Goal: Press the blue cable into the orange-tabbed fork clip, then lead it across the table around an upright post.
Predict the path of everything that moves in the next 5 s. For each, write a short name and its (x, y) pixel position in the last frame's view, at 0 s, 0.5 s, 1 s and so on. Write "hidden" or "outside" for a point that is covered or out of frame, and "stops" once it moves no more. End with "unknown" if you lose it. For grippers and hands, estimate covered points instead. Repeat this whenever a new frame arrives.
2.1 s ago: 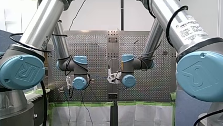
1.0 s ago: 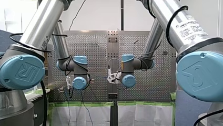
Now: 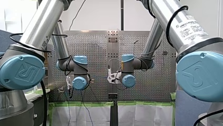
blue cable: (83, 100) (83, 100) (83, 100) (83, 100) (83, 100) (82, 101) (80, 102) (79, 103) (79, 103) (78, 101) (77, 100)
robot's left gripper: (88, 77) (88, 77) (88, 77) (88, 77) (88, 77) (88, 77) (88, 77) (86, 80) (86, 80) (83, 75) (82, 75)
robot's right gripper: (120, 74) (120, 74) (120, 74) (120, 74) (120, 74) (120, 74) (119, 74) (112, 83) (113, 88) (113, 79) (113, 77)

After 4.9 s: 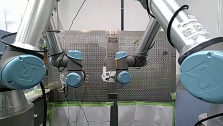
blue cable: (77, 100) (77, 102) (76, 104) (76, 104) (76, 105) (77, 105) (77, 104) stops
robot's left gripper: (82, 74) (79, 80) (77, 82) (77, 83) (77, 90) (79, 88) (80, 86) (78, 86) (80, 86) (79, 85) (79, 84)
robot's right gripper: (113, 76) (114, 83) (113, 85) (112, 85) (112, 88) (112, 86) (113, 86) (113, 86) (114, 86) (116, 85) (120, 83)

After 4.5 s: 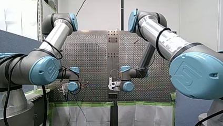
blue cable: (78, 103) (78, 103) (78, 103) (78, 103) (80, 102) (81, 102) stops
robot's left gripper: (79, 85) (79, 84) (78, 85) (75, 88) (76, 89) (77, 87) (80, 83) (80, 84) (82, 86) (84, 87) (84, 87)

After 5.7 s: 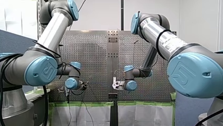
robot's left gripper: (85, 86) (91, 84) (95, 86) (93, 87) (91, 90) (92, 85) (93, 86) (93, 84) stops
robot's right gripper: (120, 85) (120, 85) (120, 85) (120, 85) (121, 85) (122, 89) stops

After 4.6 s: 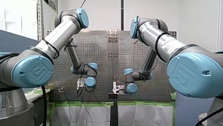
blue cable: (83, 102) (83, 102) (83, 102) (83, 102) (83, 102) (83, 102) (83, 102) (83, 101) (84, 100) (85, 95) (85, 92)
robot's left gripper: (93, 84) (93, 84) (93, 84) (93, 85) (93, 84) (92, 84) (92, 85) (93, 85) (95, 82) (100, 71) (102, 61)
robot's right gripper: (121, 90) (121, 90) (121, 90) (121, 91) (121, 91) (120, 91) (120, 91) (120, 91) (121, 86) (121, 75) (120, 62)

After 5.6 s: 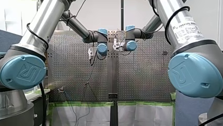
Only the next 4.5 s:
blue cable: (86, 88) (87, 86) (87, 84) (88, 82) (88, 80) (89, 78) (90, 77) (92, 76) (93, 74) (94, 74)
robot's left gripper: (104, 53) (105, 48) (106, 43) (108, 38) (110, 34) (114, 34) (119, 37) (123, 40) (125, 36) (126, 43)
robot's right gripper: (122, 48) (123, 43) (125, 40) (128, 34) (133, 31) (138, 29) (143, 29) (147, 29) (151, 29) (152, 30)

